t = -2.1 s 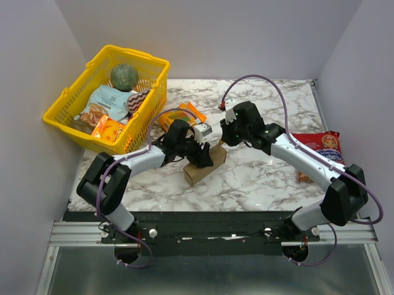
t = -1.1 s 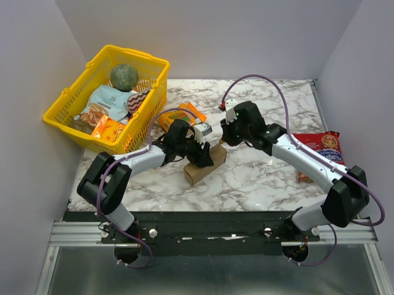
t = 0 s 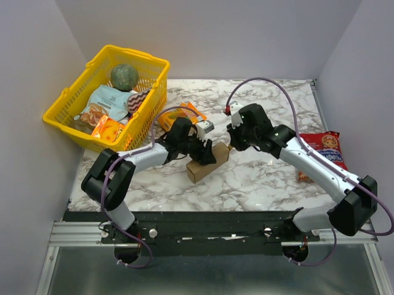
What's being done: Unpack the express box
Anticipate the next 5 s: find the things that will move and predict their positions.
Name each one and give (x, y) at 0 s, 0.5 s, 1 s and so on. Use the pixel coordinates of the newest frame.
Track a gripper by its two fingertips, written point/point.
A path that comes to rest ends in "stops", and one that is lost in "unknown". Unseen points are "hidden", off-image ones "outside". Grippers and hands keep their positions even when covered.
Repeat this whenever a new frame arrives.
brown cardboard box: (208, 162) (211, 163) (214, 158) (217, 152) (218, 151) stops
yellow utility knife: (232, 144) (239, 132) hidden hidden hidden hidden hidden hidden hidden hidden hidden
robot's left gripper: (209, 155)/(216, 161) (211, 140)/(219, 150) (204, 149)/(210, 156) (211, 142)/(217, 144) (213, 141)/(219, 143) stops
robot's right gripper: (232, 143)/(234, 141) (239, 129)/(242, 128) (235, 133)/(237, 131) (203, 161)/(204, 158) (198, 155)/(199, 152) (201, 157)/(202, 154) (203, 156)/(204, 154) (203, 155)/(204, 153) (201, 153)/(203, 150) (202, 157)/(204, 154) (202, 153)/(204, 151)

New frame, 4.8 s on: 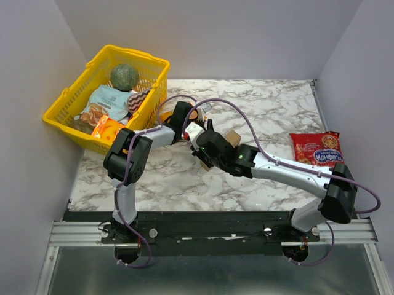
yellow utility knife: hidden hidden hidden hidden hidden hidden hidden hidden (225, 131) (188, 141) (168, 162)
robot's left gripper: (215, 142)/(221, 144) (215, 142)/(221, 144) (215, 142)/(222, 144) (216, 142)/(221, 143) (216, 141)/(221, 142) (216, 141)/(221, 142) (211, 132)/(218, 137) (214, 120)/(216, 134) (221, 134)/(222, 139) (200, 137)/(200, 137) (162, 172)/(165, 175)
robot's right gripper: (201, 154)/(203, 151) (202, 153)/(204, 151) (202, 153)/(204, 151) (206, 155)/(208, 153) (210, 157)/(212, 155) (217, 162)/(219, 160) (236, 134)/(238, 132) (224, 136)/(225, 134) (222, 133)/(223, 130) (224, 134)/(231, 121) (231, 136)/(244, 130)

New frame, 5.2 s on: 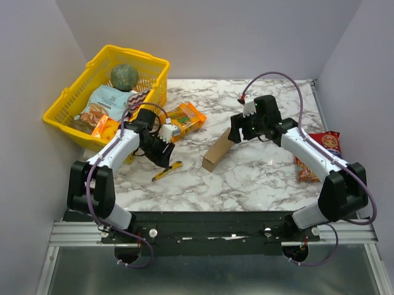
brown cardboard box: (220, 151) (219, 151) (221, 151) (220, 151) (220, 151) (220, 151) (221, 151) (223, 152) (225, 153) (227, 154) (228, 154)
robot's left gripper: (162, 161)/(168, 167) (199, 146)/(204, 151) (210, 155)/(214, 160) (195, 139)/(200, 144) (197, 142)/(203, 146) (201, 147)/(207, 150) (204, 149)/(210, 151) (208, 151)/(214, 153) (210, 151)/(216, 152) stops
robot's right gripper: (229, 138)/(241, 132) (221, 144)/(233, 139) (217, 141)/(228, 136) (218, 144)/(233, 137) (215, 147)/(231, 141) (211, 141)/(227, 135) (211, 146)/(226, 140) (211, 145)/(222, 140) (210, 146)/(224, 140) (217, 150)/(227, 144) (220, 150)/(228, 145)

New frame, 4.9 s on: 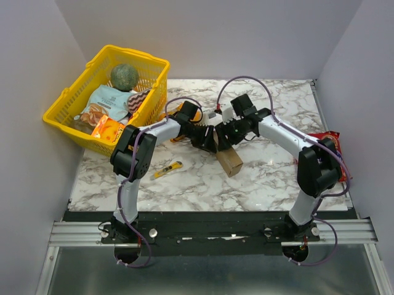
brown cardboard box: (228, 154) (229, 153) (230, 151) (231, 149) (232, 146) (234, 146) (237, 146) (237, 146) (236, 147) (236, 151) (240, 151)
robot's left gripper: (211, 150)/(216, 151) (209, 144)/(214, 145) (209, 138)/(209, 138) (221, 142)/(221, 142) (222, 143)/(222, 143) (220, 151)/(220, 151) (206, 139)/(210, 141) (204, 138)/(209, 140) (204, 136)/(209, 138) (232, 132)/(235, 138) (230, 145)/(232, 149)
robot's right gripper: (218, 150)/(226, 144) (225, 146)/(232, 145) (224, 144)/(230, 144) (226, 141)/(232, 142) (229, 135)/(233, 138) (230, 130)/(231, 137) (235, 119)/(248, 118) (235, 135)/(248, 129) (242, 133)/(242, 133) (241, 137)/(241, 137) (247, 138)/(247, 138)

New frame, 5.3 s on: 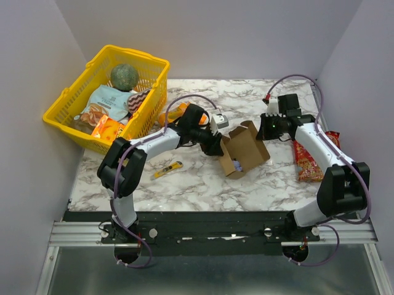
brown cardboard box: (243, 151) (238, 153) (238, 153) (238, 153) (239, 153) (241, 153) (242, 152) (240, 152) (238, 153) (233, 155) (233, 155)
small purple item: (236, 166) (232, 170) (232, 170) (232, 169) (234, 169) (235, 162) (233, 143) (213, 155) (195, 165) stops
robot's left gripper: (221, 150)/(223, 154) (206, 160)/(209, 164) (222, 135)/(228, 149) (225, 156)/(230, 170) (230, 161)/(235, 173) (231, 165)/(233, 172) (230, 139)/(232, 147) (196, 155)/(198, 162) (193, 163)/(194, 170) (188, 150)/(192, 165) (171, 83)/(186, 97)
robot's right gripper: (257, 138)/(257, 138) (256, 139)/(256, 139) (256, 139)/(256, 139) (256, 137)/(256, 137) (257, 138)/(257, 138) (257, 138)/(257, 138) (261, 139)/(261, 139) (259, 138)/(267, 136) (255, 136)/(272, 132) (260, 117)/(278, 115) (282, 96)/(305, 96)

